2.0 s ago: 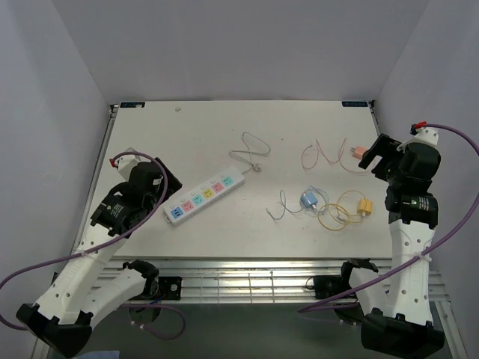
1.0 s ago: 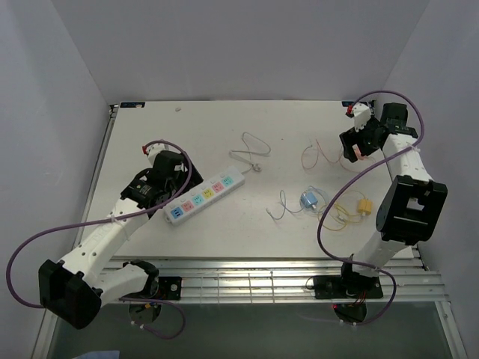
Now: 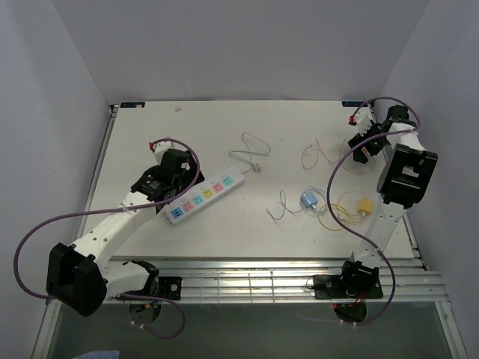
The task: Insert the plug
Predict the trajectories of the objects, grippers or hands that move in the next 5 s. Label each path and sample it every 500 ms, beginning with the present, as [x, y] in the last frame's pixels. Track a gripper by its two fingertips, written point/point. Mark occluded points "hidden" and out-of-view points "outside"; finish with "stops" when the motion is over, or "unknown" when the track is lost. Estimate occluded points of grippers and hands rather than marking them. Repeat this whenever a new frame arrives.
pink charger plug: [363, 153] [363, 153] [355, 153] [352, 133] [301, 122] [261, 152] [244, 167] [242, 169] stops
robot's left gripper: [176, 184]/[198, 174] [175, 184]/[197, 174] [175, 184]/[197, 174] [178, 185]/[200, 175] [205, 172]/[224, 167] [222, 160]/[236, 161] [231, 167]/[243, 167] [238, 168]/[241, 169] stops
robot's right gripper: [354, 159]/[367, 146] [355, 161]/[365, 150] [356, 161]/[360, 157] [357, 142]/[361, 138] [308, 130]/[312, 122] [257, 165]/[259, 157] [246, 177]/[248, 168] [245, 179]/[246, 170] [245, 189]/[252, 160] [251, 212]/[255, 190] [240, 188]/[246, 177]

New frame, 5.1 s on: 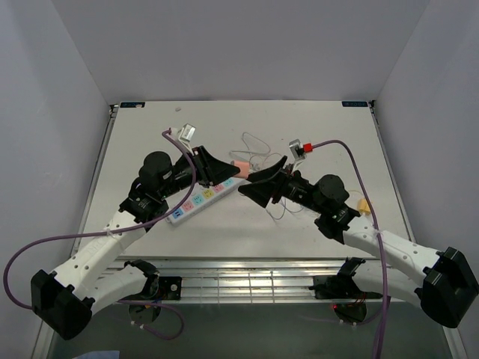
pink charger plug: [240, 169] [240, 170] [241, 169] [243, 165] [244, 163] [246, 163] [295, 90] [278, 6] [188, 108] [194, 157] [191, 171]
robot's left gripper: [236, 169]/[240, 169] [235, 171]/[239, 171] [237, 172]/[241, 171] [239, 169]/[243, 168] [237, 168]/[248, 164] [234, 179]/[249, 175] [208, 178]/[228, 169] [166, 181]/[184, 164] [159, 204]/[176, 186] [161, 229]/[175, 210] [160, 221]/[169, 206]
robot's right gripper: [239, 186]/[245, 175] [238, 178]/[242, 172] [242, 172]/[243, 170] [243, 168]/[244, 167] [245, 166]/[246, 164] [249, 167]/[251, 164] [288, 116]/[295, 115] outside [188, 106]/[191, 100] [195, 158]/[195, 151] [191, 181]/[188, 173]

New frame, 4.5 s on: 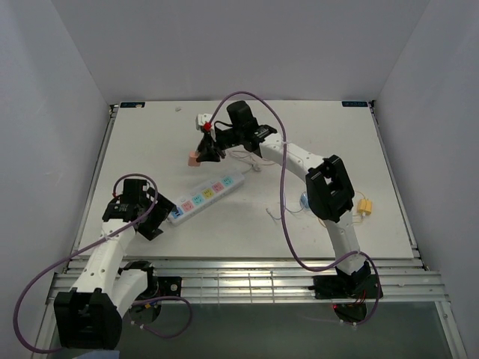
pink charger plug: [195, 159] [191, 172] [188, 185] [186, 194] [187, 197] [187, 198] [184, 198] [184, 198] [186, 199] stops
robot's left gripper: [161, 230]/[175, 210] [161, 221]/[169, 206] [163, 221]/[169, 210] [166, 215]/[169, 209] stops
robot's right gripper: [196, 160]/[195, 153] [190, 182]/[188, 174] [188, 188]/[185, 181] [187, 195]/[183, 188] [191, 199]/[187, 192] [190, 200]/[185, 193] [186, 200]/[181, 193] [186, 200]/[182, 193] [187, 201]/[183, 194] stops

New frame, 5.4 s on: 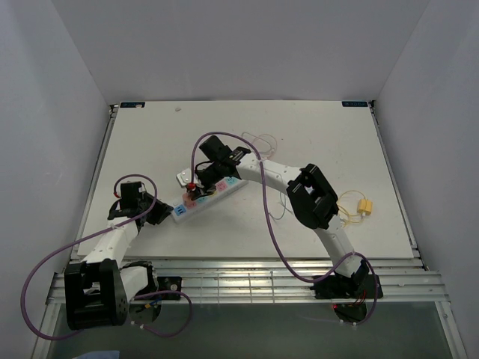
robot's left gripper: [169, 212]/[171, 208] [168, 212]/[171, 208] [168, 212]/[171, 208] [168, 212]/[171, 208] [167, 211]/[170, 207] [167, 211]/[170, 207] [167, 211]/[170, 207] [168, 214]/[171, 209] [166, 218]/[172, 208] [154, 186]/[167, 168] [225, 144]/[248, 141]
robot's right gripper: [191, 200]/[187, 193] [188, 202]/[185, 195] [189, 201]/[185, 194] [190, 201]/[187, 194] [189, 203]/[185, 195] [188, 202]/[186, 195] [188, 202]/[185, 194] [196, 214]/[192, 196] [200, 218]/[198, 197] [223, 202]/[235, 180] [282, 175]/[305, 166]

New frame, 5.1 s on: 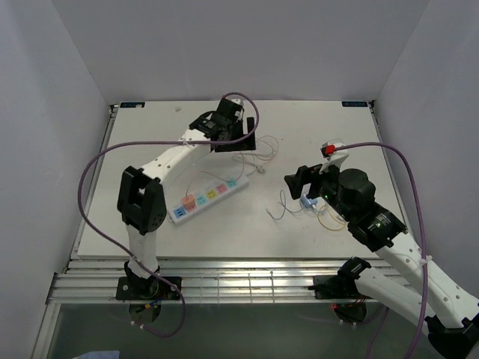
pink charger plug: [189, 202] [189, 202] [189, 202] [189, 202] [189, 193] [189, 181] [192, 183] [193, 185] [193, 185] [194, 188] [195, 189]
white power strip: [208, 196] [208, 196] [208, 196] [208, 196] [209, 189] [210, 181] [212, 182] [213, 183] stops
robot's left gripper: [230, 149]/[253, 148] [238, 160]/[238, 160] [239, 125]/[239, 125] [221, 110]/[221, 110] [203, 90]/[203, 90] [190, 74]/[190, 74] [195, 76]/[195, 76] [194, 85]/[194, 85] [176, 101]/[176, 101] [119, 156]/[119, 156] [115, 173]/[127, 153]
robot's right gripper: [285, 176]/[309, 168] [292, 179]/[316, 173] [292, 179]/[316, 173] [293, 180]/[317, 173] [290, 177]/[314, 169] [268, 172]/[289, 157] [236, 130]/[253, 112] [257, 99]/[257, 99] [222, 69]/[223, 68] [173, 159]/[182, 149] [193, 133]/[209, 118]

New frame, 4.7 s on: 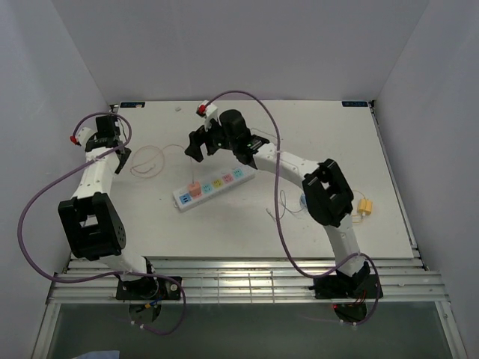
yellow charger plug: [364, 206] hidden hidden hidden hidden [368, 187] [341, 139] [282, 147] [252, 168] [244, 171] [242, 170]
robot's left gripper: [116, 168]/[121, 159] [117, 158]/[130, 136] [170, 156]/[188, 141] [197, 178]/[217, 168] [197, 178]/[218, 169] [198, 176]/[218, 168] [211, 173]/[228, 168] [220, 167]/[233, 167] [235, 170]/[241, 176] [242, 170]/[245, 175] [243, 170]/[245, 172]
robot's right gripper: [185, 152]/[199, 138] [246, 138]/[269, 128] [326, 173]/[352, 180] [356, 197]/[377, 213] [352, 212]/[363, 222] [369, 195]/[370, 195] [383, 122]/[383, 122] [302, 144]/[302, 144] [269, 162]/[269, 162] [259, 165]/[259, 164] [255, 168]/[258, 156]

